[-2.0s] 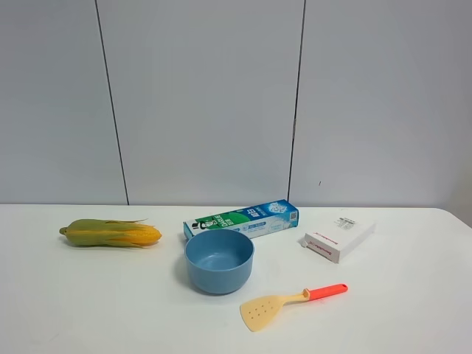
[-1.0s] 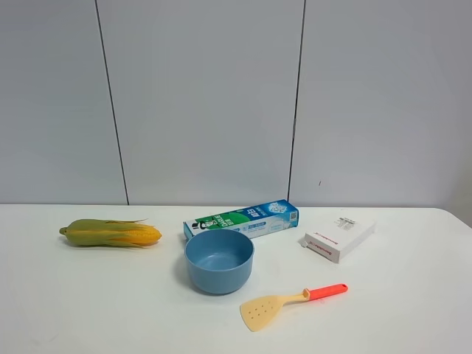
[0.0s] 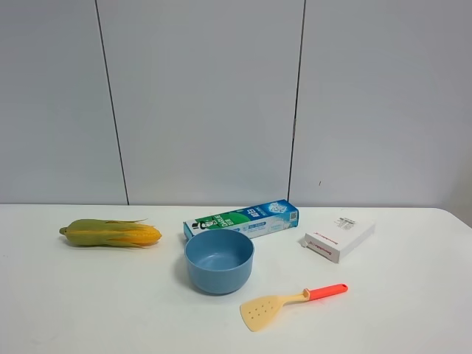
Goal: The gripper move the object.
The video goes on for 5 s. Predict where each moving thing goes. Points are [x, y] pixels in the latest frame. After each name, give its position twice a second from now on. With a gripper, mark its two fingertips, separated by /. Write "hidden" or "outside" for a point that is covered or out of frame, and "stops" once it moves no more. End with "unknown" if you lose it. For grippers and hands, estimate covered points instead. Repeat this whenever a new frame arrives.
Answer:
blue bowl: [219, 261] [219, 261] [219, 261] [219, 261] [219, 261] [219, 261] [219, 261] [219, 261] [213, 260] [206, 258] [204, 257]
black robot gripper: outside outside outside [212, 162]/[216, 155] [270, 230]/[273, 222] [311, 249]/[308, 236] [322, 297]/[312, 275] [314, 325]/[300, 294] [306, 330]/[291, 295] [301, 333]/[285, 295] [289, 323]/[283, 306]

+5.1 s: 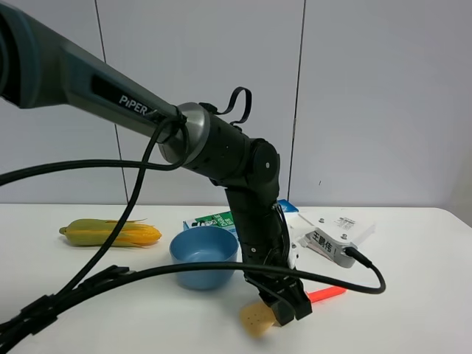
yellow spatula with orange handle: [288, 308] [288, 234] [288, 161] [264, 181] [240, 202] [216, 222] [213, 225] [212, 227] [211, 229] [212, 233] [214, 238]
black robot gripper: [287, 321]/[282, 308] [285, 247]/[282, 235] [284, 173]/[281, 162] [262, 197]/[257, 186] [239, 221]/[233, 209] [217, 245]/[210, 232] [218, 247]/[211, 235] [221, 249]/[213, 237] [223, 251]/[214, 240] [223, 254]/[214, 239] [224, 244]/[213, 225]

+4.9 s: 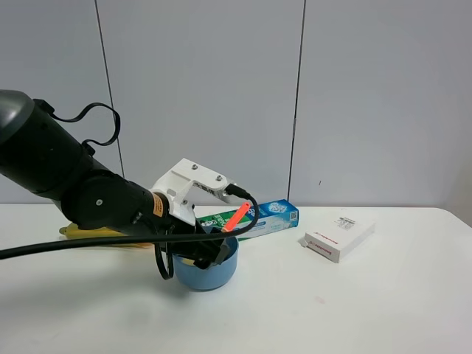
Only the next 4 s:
black robot gripper: [223, 258]/[212, 237] [213, 177]/[204, 165] [96, 157]/[100, 149] outside outside outside outside outside outside

